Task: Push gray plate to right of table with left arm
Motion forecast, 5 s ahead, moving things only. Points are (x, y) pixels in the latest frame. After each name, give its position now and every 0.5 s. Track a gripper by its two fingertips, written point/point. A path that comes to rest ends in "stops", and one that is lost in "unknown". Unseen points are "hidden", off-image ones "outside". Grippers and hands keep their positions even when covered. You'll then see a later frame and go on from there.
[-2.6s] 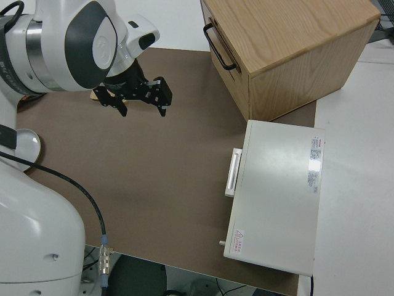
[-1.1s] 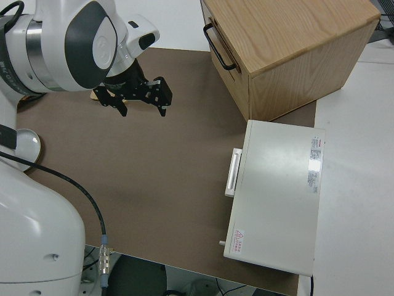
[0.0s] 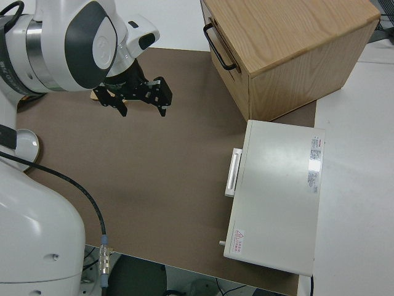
gray plate: (18, 151) (19, 152) (32, 154) (45, 156) (57, 157) (85, 157) (100, 159) (114, 161) (120, 162) (124, 163) (128, 164)
left gripper: (4, 149)/(3, 152) (5, 150)/(4, 153) (17, 152)/(15, 155) (29, 155)/(27, 157) (40, 156)/(39, 158) (67, 158)/(65, 160) (81, 161)/(79, 162) (94, 163)/(92, 165) (101, 164)/(98, 166) (107, 165)/(101, 168) (113, 166)/(105, 170)

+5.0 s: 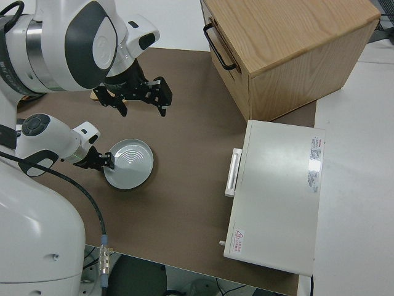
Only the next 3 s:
left gripper: (113, 166)/(105, 170) (113, 165)/(93, 167) (89, 154)/(68, 157) (54, 139)/(35, 143) (19, 123)/(2, 128) outside outside

